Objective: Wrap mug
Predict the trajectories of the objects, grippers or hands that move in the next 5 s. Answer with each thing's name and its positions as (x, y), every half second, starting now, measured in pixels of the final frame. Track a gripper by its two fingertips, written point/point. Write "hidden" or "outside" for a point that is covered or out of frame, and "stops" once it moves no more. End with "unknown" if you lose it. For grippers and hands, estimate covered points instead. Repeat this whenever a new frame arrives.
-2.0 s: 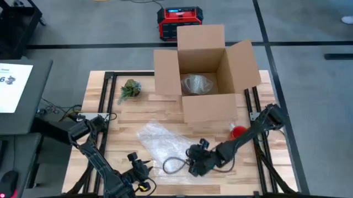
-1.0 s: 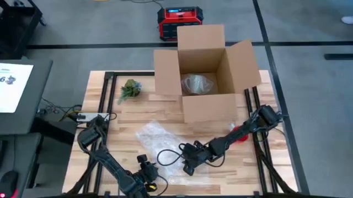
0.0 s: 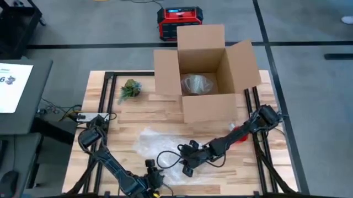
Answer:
clear bubble wrap sheet: (169, 156) (170, 156) (170, 156) (170, 155) (170, 155) (170, 155) (172, 154) (176, 152) (176, 152) (173, 150) (178, 140)
left gripper: (164, 170)/(165, 175) (160, 168)/(162, 174) (161, 168)/(163, 170) (163, 168)/(164, 170) (163, 169)/(164, 171) (163, 169)/(164, 171) (165, 169)/(166, 172) (170, 165)/(171, 171) (172, 153)/(174, 160) (170, 139)/(172, 140) (168, 104)/(169, 105)
right gripper: (180, 156)/(180, 158) (179, 158)/(179, 164) (178, 162)/(177, 169) (179, 160)/(179, 166) (182, 155)/(182, 160) (184, 152)/(183, 156) (185, 155)/(186, 160) (186, 165)/(190, 170) (187, 163)/(189, 168) (190, 160)/(190, 165) (196, 160)/(196, 168)

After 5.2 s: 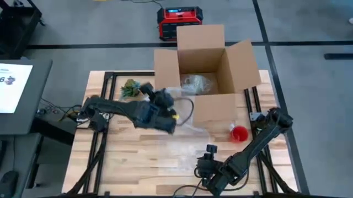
clear bubble wrap sheet: (180, 134) (180, 123) (179, 125) (178, 133) (177, 139) (177, 141) (175, 138) (172, 136) (171, 137) (170, 139) (170, 140)
left gripper: (165, 88)/(167, 90) (162, 77)/(163, 79) (160, 81)/(161, 83) (158, 92)/(160, 94) (157, 100)/(158, 102) (154, 98)/(155, 100) (146, 92)/(147, 94) (140, 92)/(143, 94) (140, 101)/(145, 104) (142, 109)/(148, 113) (149, 116)/(154, 120)
right gripper: (197, 158)/(197, 166) (192, 156)/(192, 162) (188, 155)/(188, 161) (184, 155)/(184, 160) (185, 156)/(185, 160) (202, 159)/(202, 164) (197, 162)/(198, 166) (190, 162)/(191, 167) (192, 161)/(192, 165) (193, 160)/(192, 164) (193, 158)/(192, 162)

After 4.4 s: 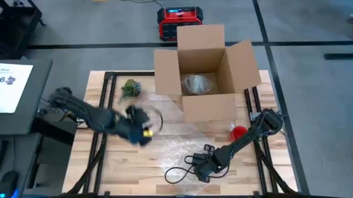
left gripper: (141, 108)/(147, 112) (147, 115)/(153, 119) (153, 118)/(158, 122) (151, 136)/(156, 141) (150, 133)/(154, 138) (151, 139)/(155, 143) (153, 146)/(155, 151) (152, 152)/(153, 157) stops
right gripper: (193, 160)/(192, 164) (193, 158)/(192, 163) (192, 156)/(191, 161) (196, 156)/(195, 160) (192, 159)/(191, 164) (204, 158)/(204, 162) (216, 152)/(214, 157) (218, 145)/(216, 151) (236, 136)/(231, 141) (238, 134)/(229, 138) (235, 135)/(229, 138)

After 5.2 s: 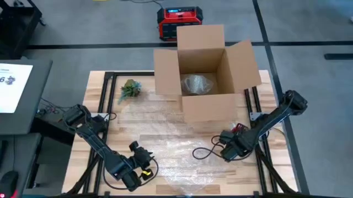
clear bubble wrap sheet: (167, 141) (167, 141) (168, 141) (172, 142) (175, 143) stops
red and white mug: (238, 133) (230, 144) (212, 152) (211, 158) (204, 157) (193, 155) (190, 157) stops
left gripper: (153, 152)/(154, 157) (142, 153)/(146, 157) (143, 148)/(147, 151) (150, 144)/(152, 147) (149, 140)/(151, 143) (141, 134)/(144, 136) (142, 138)/(146, 142) (144, 145)/(146, 148) stops
right gripper: (234, 135)/(228, 139) (226, 145)/(221, 150) (209, 154)/(206, 159) (208, 161)/(205, 166) (202, 160)/(199, 164) (190, 157)/(188, 162) (188, 156)/(187, 164) (190, 162)/(191, 169) (199, 172)/(199, 178) (191, 162)/(192, 169) (188, 160)/(188, 166)

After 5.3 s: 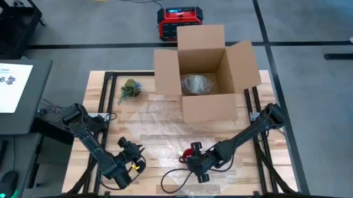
clear bubble wrap sheet: (177, 145) (177, 145) (177, 145) (177, 145) (177, 145) (177, 145) (178, 145) (188, 149) (194, 156) stops
red and white mug: (190, 157) (184, 151) stops
left gripper: (142, 145)/(145, 148) (143, 145)/(146, 148) (143, 145)/(146, 148) (141, 141)/(143, 144) (131, 127)/(138, 135) (130, 125)/(135, 131) (133, 125)/(135, 128) (156, 135)/(157, 136) (170, 156)/(170, 158) (174, 162)/(173, 165) (175, 163)/(174, 168)
right gripper: (188, 160)/(188, 165) (181, 154)/(181, 159) (181, 153)/(181, 160) (179, 151)/(179, 160) (192, 174)/(194, 183) (192, 173)/(193, 182) (191, 173)/(192, 181) (191, 174)/(192, 181) (191, 174)/(192, 182) (191, 174)/(192, 182) (197, 179)/(199, 187)

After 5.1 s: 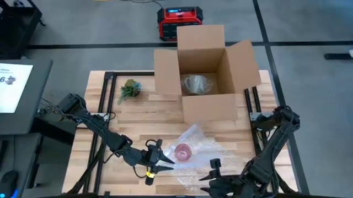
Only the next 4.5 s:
left gripper: (175, 163)/(174, 169) (174, 170)/(173, 177) (172, 165)/(171, 172) (169, 160)/(169, 166) (168, 158)/(168, 164) stops
right gripper: (199, 180)/(200, 189) (196, 167)/(196, 175) (194, 167)/(194, 175) (192, 167)/(193, 175) (194, 165)/(195, 173) (192, 157)/(191, 165) (190, 152)/(188, 159) (192, 151)/(190, 156) (195, 151)/(194, 155) (201, 150)/(199, 154)

